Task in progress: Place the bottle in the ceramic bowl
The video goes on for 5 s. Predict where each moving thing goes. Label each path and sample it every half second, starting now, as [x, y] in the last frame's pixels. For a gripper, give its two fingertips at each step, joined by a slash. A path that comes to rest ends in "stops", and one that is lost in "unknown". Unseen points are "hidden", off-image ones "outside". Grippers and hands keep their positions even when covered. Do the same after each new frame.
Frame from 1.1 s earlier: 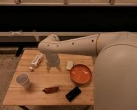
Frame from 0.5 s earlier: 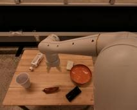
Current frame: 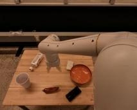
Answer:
robot's right gripper: [48, 72]/[61, 71] [48, 72]/[61, 71] [48, 72]/[61, 71] [47, 72]/[60, 70] [37, 70]/[49, 68] [31, 68]/[42, 66] [25, 64]/[36, 64] [25, 63]/[36, 63] [26, 62]/[36, 61] [28, 61]/[38, 60] [30, 61]/[40, 60]

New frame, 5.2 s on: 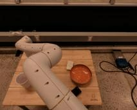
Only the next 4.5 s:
white plastic bottle: hidden hidden hidden [44, 58] [58, 59] [72, 61] [79, 68] [80, 74] [80, 75] [80, 74]
robot's right gripper: [31, 61]/[41, 61] [34, 63]/[37, 62] [35, 59]/[36, 59] [45, 59]/[46, 59] [58, 60]/[59, 60] [73, 61]/[75, 62] [75, 69]/[85, 70] [72, 73]/[86, 74] [73, 70]/[87, 71] [69, 67]/[84, 68]

